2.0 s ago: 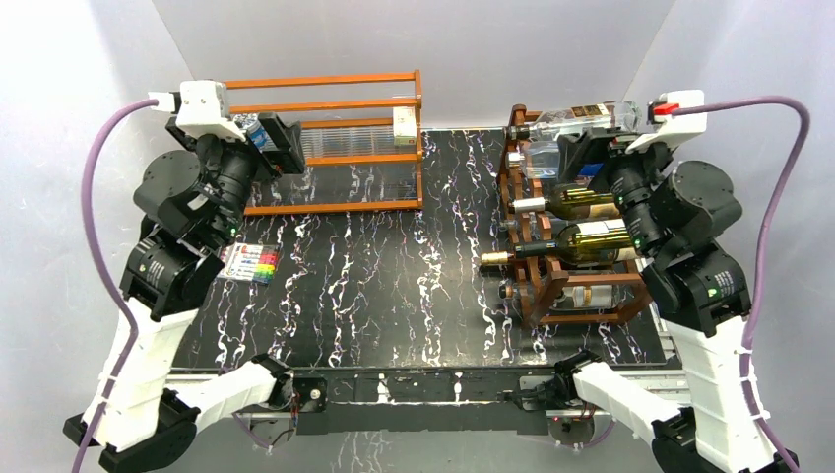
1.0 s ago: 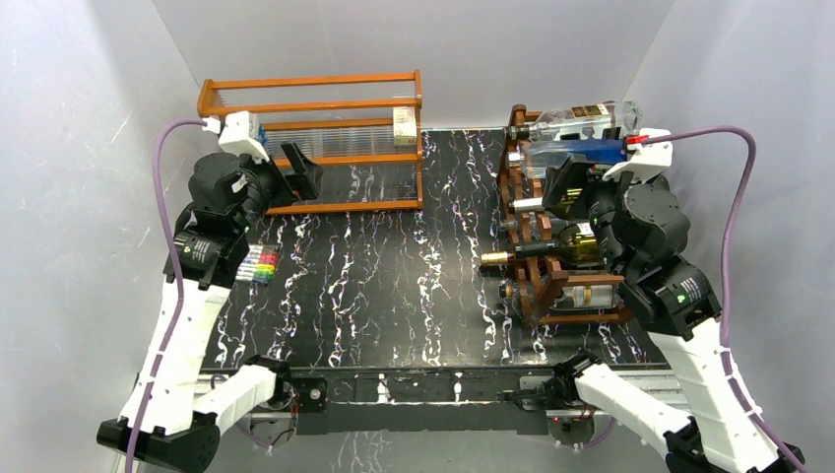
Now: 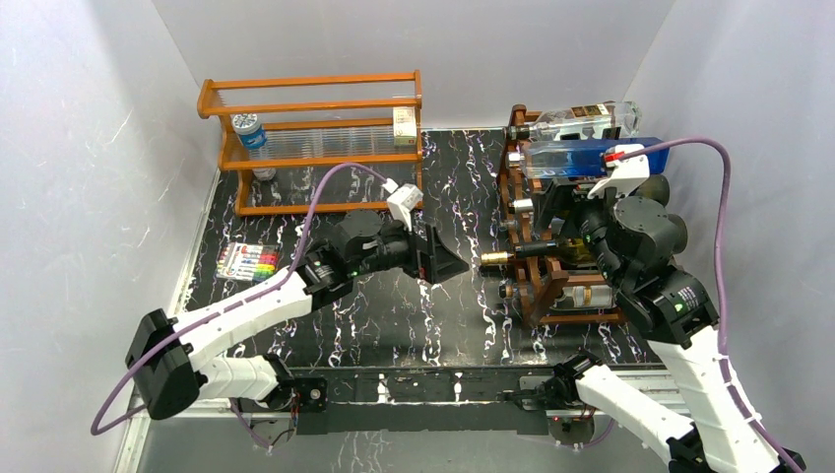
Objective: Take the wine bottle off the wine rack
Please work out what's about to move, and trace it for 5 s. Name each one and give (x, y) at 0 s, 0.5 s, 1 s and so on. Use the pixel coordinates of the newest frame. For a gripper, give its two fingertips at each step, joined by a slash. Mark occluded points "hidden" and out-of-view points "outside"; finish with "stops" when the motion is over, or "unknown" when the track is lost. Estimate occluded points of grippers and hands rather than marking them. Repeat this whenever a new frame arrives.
green wine bottle with black cap: (598, 242) (598, 242) (598, 242) (598, 242) (598, 242) (598, 242) (598, 242) (598, 242) (597, 241) (591, 230) (577, 212)
robot's left gripper: (443, 254)/(468, 264) (484, 266)/(507, 276) (512, 253)/(536, 259) (530, 255)/(545, 257) (541, 255)/(550, 256) (547, 255)/(552, 255) (548, 255)/(552, 254) (547, 254)/(550, 251) (548, 254)/(550, 250) (540, 251)/(543, 246) (532, 234)/(533, 229)

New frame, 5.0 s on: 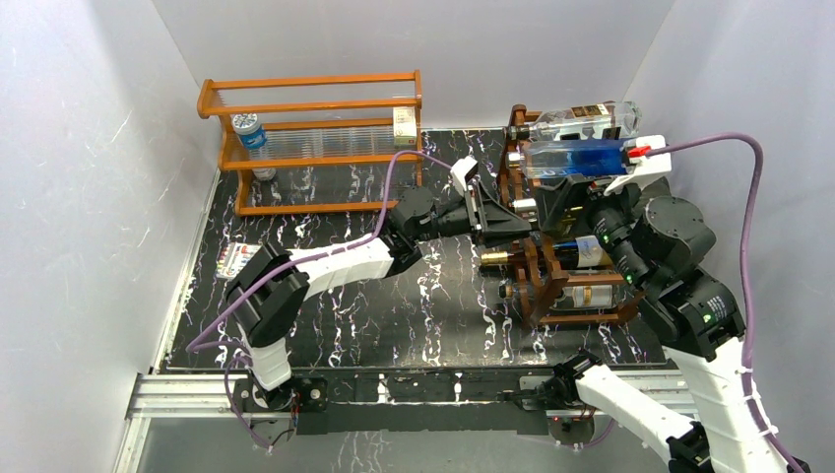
green wine bottle with black cap: (578, 213) (552, 189) (515, 170) (486, 162) (453, 185) (424, 228) (402, 272) (391, 278) stops
robot's left gripper: (528, 229)/(530, 224) (498, 213)/(498, 207) (459, 201)/(459, 194) (433, 199)/(432, 192) (405, 219)/(405, 213) (379, 260)/(383, 253) (365, 292)/(372, 287) (362, 285)/(371, 282) (362, 279)/(371, 276) (361, 277)/(370, 274) (353, 272)/(380, 266)
robot's right gripper: (531, 185)/(578, 179) (521, 178)/(566, 171) (492, 179)/(533, 168) (477, 181)/(515, 166) (462, 173)/(496, 157) (416, 209)/(443, 187) (395, 269)/(415, 241) (383, 294)/(394, 258) (375, 289)/(384, 251) (371, 285)/(381, 248) (370, 284)/(382, 248)

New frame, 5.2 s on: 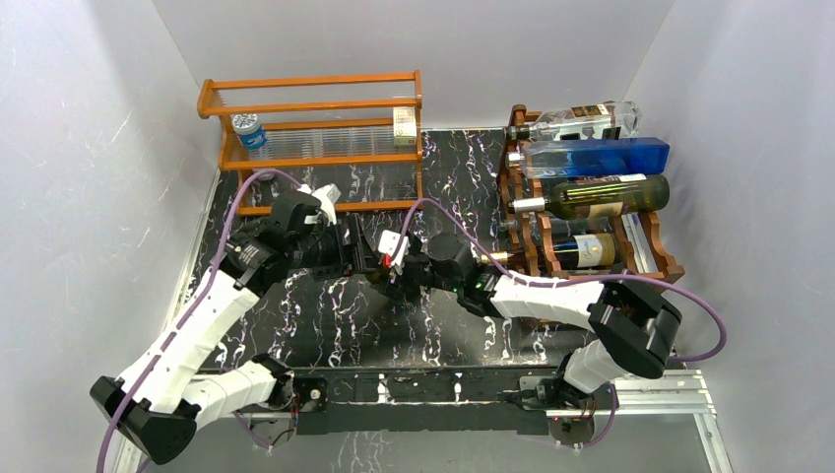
green wine bottle with black cap: (389, 273) (394, 266) (394, 265) (394, 265) (389, 261) (348, 234) (312, 216) (291, 211) stops
robot's left gripper: (353, 272)/(380, 265) (341, 252)/(369, 250) (355, 237)/(377, 232) (359, 245)/(375, 241) (358, 234)/(368, 232) (333, 198)/(345, 198) (276, 179)/(287, 177) (266, 175)/(289, 170) (254, 168)/(297, 160) (322, 202)/(351, 209) (365, 228)/(388, 243)
robot's right gripper: (370, 284)/(382, 247) (370, 273)/(390, 241) (371, 270)/(392, 241) (373, 273)/(393, 243) (376, 273)/(398, 243) (397, 263)/(423, 233) (411, 264)/(440, 237) (413, 264)/(443, 238) (416, 257)/(447, 230) (451, 222)/(490, 194) (498, 216)/(533, 186)

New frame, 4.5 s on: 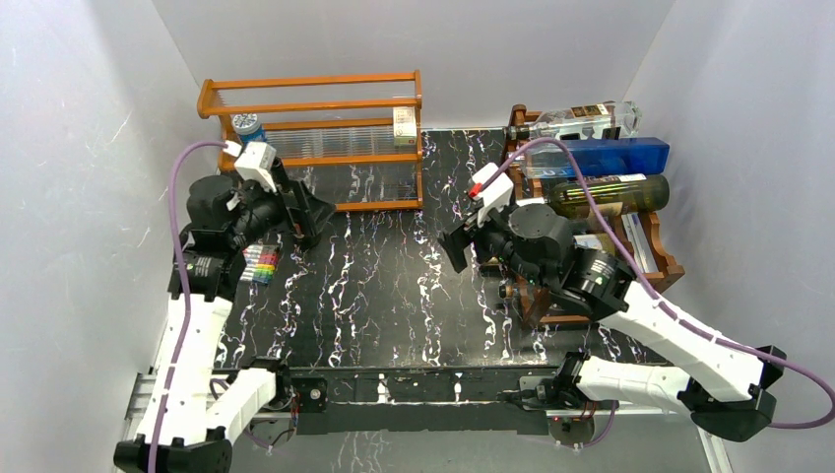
green wine bottle with silver neck: (598, 197) (598, 197) (598, 197) (598, 197) (598, 197) (598, 197) (598, 197) (593, 196) (581, 192) (568, 188) (528, 185)
robot's left gripper: (299, 199)/(334, 204) (366, 224)/(388, 238) (361, 228)/(386, 244) (359, 228)/(385, 244) (356, 231)/(383, 246) (356, 234)/(383, 247) stops
robot's right gripper: (437, 237)/(474, 209) (487, 212)/(527, 184) (503, 225)/(524, 190) (518, 215)/(531, 184) (522, 210)/(530, 184) (528, 200)/(533, 180) (528, 199)/(530, 185) (529, 194)/(531, 181) (529, 174)/(537, 161) (529, 157)/(541, 146) (544, 129)/(563, 120)

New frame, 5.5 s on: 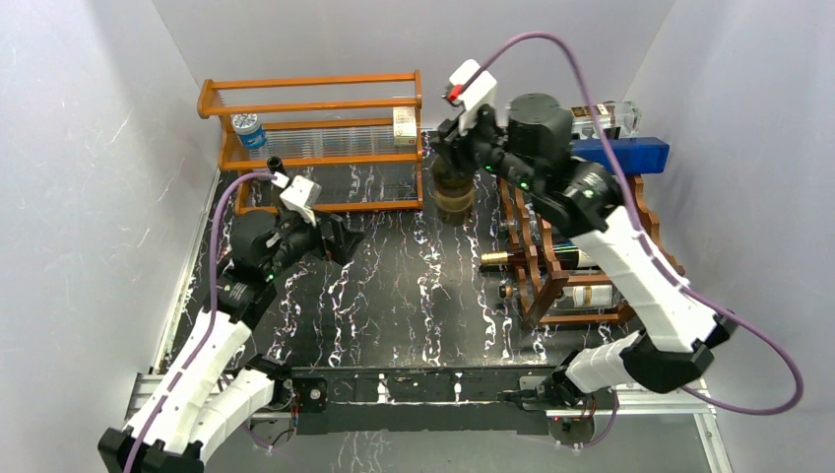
green wine bottle with silver neck: (453, 184) (386, 211) (346, 217) (329, 207) stops
robot's left gripper: (330, 215)/(364, 231) (236, 197)/(284, 192) (206, 224)/(254, 208) (208, 224)/(255, 208) (209, 226)/(257, 210) (218, 223)/(265, 209) (232, 220)/(279, 209) (235, 220)/(281, 209) (236, 219)/(282, 208) (240, 219)/(286, 209) (242, 218)/(288, 210)
robot's right gripper: (427, 142)/(440, 129) (354, 172)/(364, 162) (319, 178)/(329, 169) (301, 174)/(311, 164) (294, 179)/(311, 164) (306, 185)/(336, 157) (407, 234)/(439, 204) (457, 187)/(502, 160) (531, 165)/(576, 141) (558, 137)/(607, 146) (615, 128)/(654, 157)

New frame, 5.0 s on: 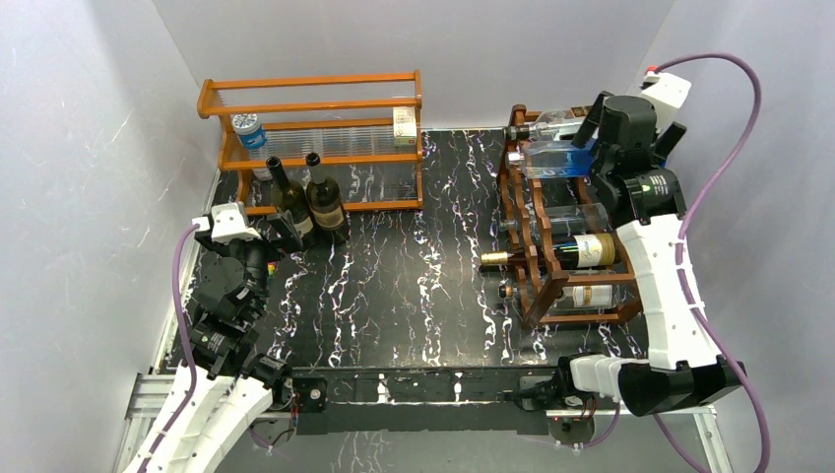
blue square glass bottle: (591, 158) (591, 158) (591, 158) (591, 158) (591, 158) (585, 164) (576, 174) (557, 185) (483, 199) (413, 213) (408, 218)
robot's left gripper: (241, 218)/(287, 209) (245, 218)/(291, 210) (246, 218)/(292, 210) (246, 218)/(292, 210) (247, 218)/(293, 210) (248, 218)/(293, 211) (249, 218)/(295, 211) (275, 213)/(319, 212) (312, 220)/(348, 221) (343, 230)/(370, 225) (353, 252)/(378, 244)
robot's right gripper: (595, 129)/(640, 151) (627, 134)/(654, 172) (615, 142)/(627, 180) (609, 143)/(613, 183) (606, 141)/(604, 179) (608, 144)/(602, 174) (612, 151)/(605, 181) (594, 164)/(598, 194) (549, 139)/(559, 167) (431, 167)/(453, 185) (404, 195)/(427, 212)

